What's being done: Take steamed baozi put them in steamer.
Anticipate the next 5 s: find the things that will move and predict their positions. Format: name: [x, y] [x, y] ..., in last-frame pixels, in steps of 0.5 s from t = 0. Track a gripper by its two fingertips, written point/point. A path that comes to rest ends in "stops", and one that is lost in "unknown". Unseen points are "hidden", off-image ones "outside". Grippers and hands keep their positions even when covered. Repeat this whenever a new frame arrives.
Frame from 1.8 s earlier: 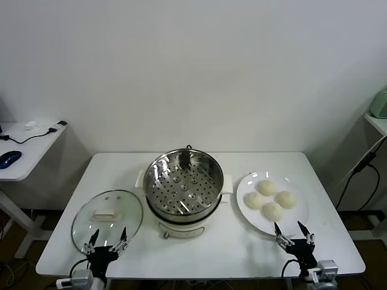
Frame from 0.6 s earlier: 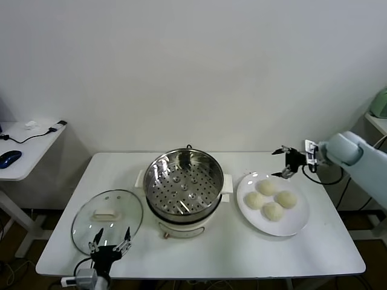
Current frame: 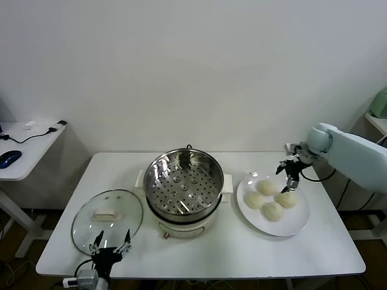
white baozi: [267, 187] [267, 187] [266, 187] [259, 165] [225, 158] [197, 166] [188, 170] stops
robot's left gripper: [102, 231]/[127, 229] [105, 233]/[130, 231] [106, 233]/[131, 232] [109, 232]/[134, 231] [109, 231]/[135, 230] [109, 232]/[135, 232] [110, 231]/[136, 231] [112, 232]/[137, 231] [113, 229]/[138, 229] [110, 228]/[136, 228] [110, 231]/[135, 231]
robot's right gripper: [278, 177]/[283, 195] [272, 178]/[275, 196] [270, 181]/[272, 194] [262, 154]/[267, 168] [208, 151]/[223, 162] [190, 162]/[206, 168] [182, 166]/[198, 171] [179, 160]/[200, 168] [241, 144]/[260, 160] [269, 177]/[278, 199] [261, 188]/[265, 208]

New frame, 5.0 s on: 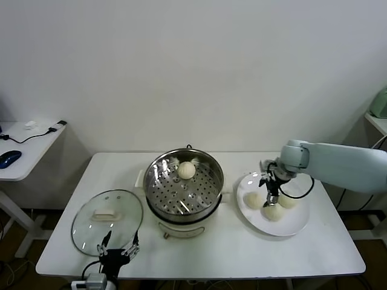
white baozi: [254, 200] [254, 199] [256, 188] [233, 159] [188, 168] [167, 181] [164, 184] stops
robot's right gripper: [261, 188]/[265, 208] [257, 192]/[259, 207] [260, 180]/[262, 195] [235, 145]/[237, 162] [186, 162]/[188, 180] [169, 174]/[170, 191] [169, 169]/[170, 191] [227, 153]/[234, 174] [277, 185]/[284, 207] [277, 199]/[282, 220] [273, 203]/[276, 218]

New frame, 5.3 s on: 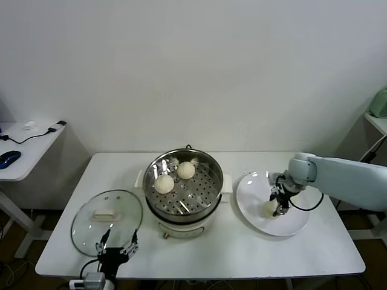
white baozi: [272, 209] [252, 167] [197, 184] [184, 202] [180, 206] stops
white baozi: [286, 199] [286, 199] [286, 199] [286, 199] [286, 199] [286, 199] [286, 199] [286, 199] [279, 191] [261, 171] [243, 151]
robot's right gripper: [273, 200]/[276, 215] [244, 154]/[252, 169] [190, 182]/[207, 191] [176, 205]/[194, 208] [171, 197]/[196, 200] [228, 151]/[248, 166] [283, 169]/[293, 189] [293, 186]/[299, 205] [288, 192]/[292, 208] [286, 182]/[289, 196] [243, 145]/[246, 160]

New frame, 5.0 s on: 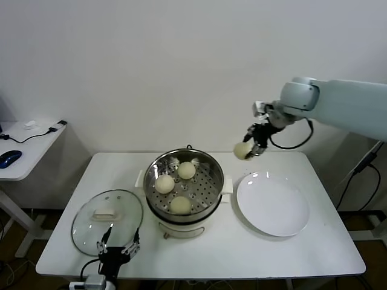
white baozi: [243, 151] [216, 164] [211, 176] [206, 185] stops
robot's left gripper: [110, 227]/[136, 228] [110, 227]/[136, 228] [111, 228]/[137, 228] [109, 228]/[135, 228] [107, 223]/[134, 223] [105, 212]/[131, 212] [97, 205]/[124, 207] [79, 201]/[107, 206] [93, 208]/[107, 218] [100, 205]/[108, 217] [96, 200]/[104, 212]
robot's right gripper: [243, 145]/[246, 160] [213, 165]/[216, 181] [210, 176]/[213, 192] [205, 172]/[210, 193] [199, 137]/[196, 159] [237, 113]/[221, 129] [281, 151]/[259, 157] [293, 205]/[270, 207] [297, 214]/[273, 214] [300, 218]/[275, 218] [299, 219]/[274, 219]

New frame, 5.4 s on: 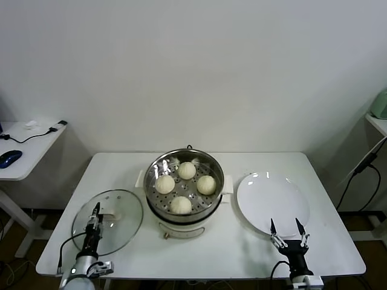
glass lid with white handle: [107, 222] [105, 223] [85, 209] [112, 186] [153, 181] [186, 181] stops
robot's left gripper: [97, 202]/[101, 209] [98, 207]/[99, 208] [77, 193]/[78, 194] [95, 164]/[96, 165] [147, 159]/[148, 161] [176, 159]/[177, 160] [177, 161]/[177, 162] [176, 163]/[176, 164] [175, 161]/[177, 168] [164, 156]/[173, 173] [115, 159]/[141, 170]
robot's right gripper: [298, 219]/[274, 218] [299, 216]/[274, 217] [303, 215]/[277, 215] [301, 218]/[275, 218] [302, 224]/[276, 224] [309, 227]/[283, 226] [311, 227]/[285, 225] [312, 227]/[285, 225] [309, 226]/[282, 224] [304, 226]/[278, 224] [307, 221]/[281, 219]

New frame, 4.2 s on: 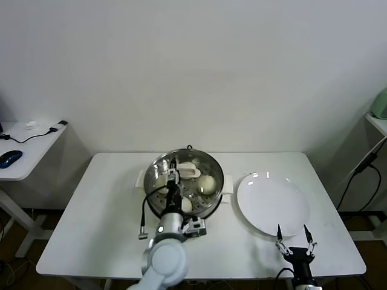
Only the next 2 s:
robot's left gripper: [172, 159]/[176, 171] [152, 155]/[168, 172] [101, 171]/[128, 178] [89, 200]/[114, 200] [88, 208]/[113, 208]

